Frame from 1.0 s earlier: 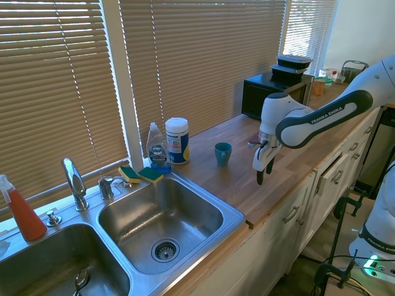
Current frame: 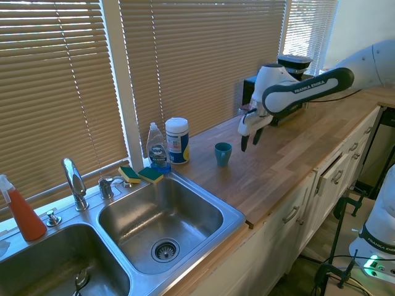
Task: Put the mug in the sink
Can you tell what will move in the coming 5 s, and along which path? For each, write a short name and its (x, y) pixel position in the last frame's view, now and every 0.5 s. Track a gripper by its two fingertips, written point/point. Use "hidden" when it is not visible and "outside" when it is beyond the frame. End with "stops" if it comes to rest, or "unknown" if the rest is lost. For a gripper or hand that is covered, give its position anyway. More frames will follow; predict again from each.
teal mug: (223, 154) (223, 154) (223, 154) (223, 154) (223, 154) (222, 154) (219, 154) (208, 159) (188, 176) (175, 194) (162, 211)
gripper: (255, 144)/(244, 150) (237, 140)/(225, 144) (233, 144)/(219, 147) (235, 151)/(221, 154) (232, 153)/(222, 156) (229, 155)/(225, 156) (225, 156)/(225, 156) (215, 156)/(214, 156) (189, 179)/(189, 179) (164, 198)/(164, 198) (160, 209)/(160, 210)

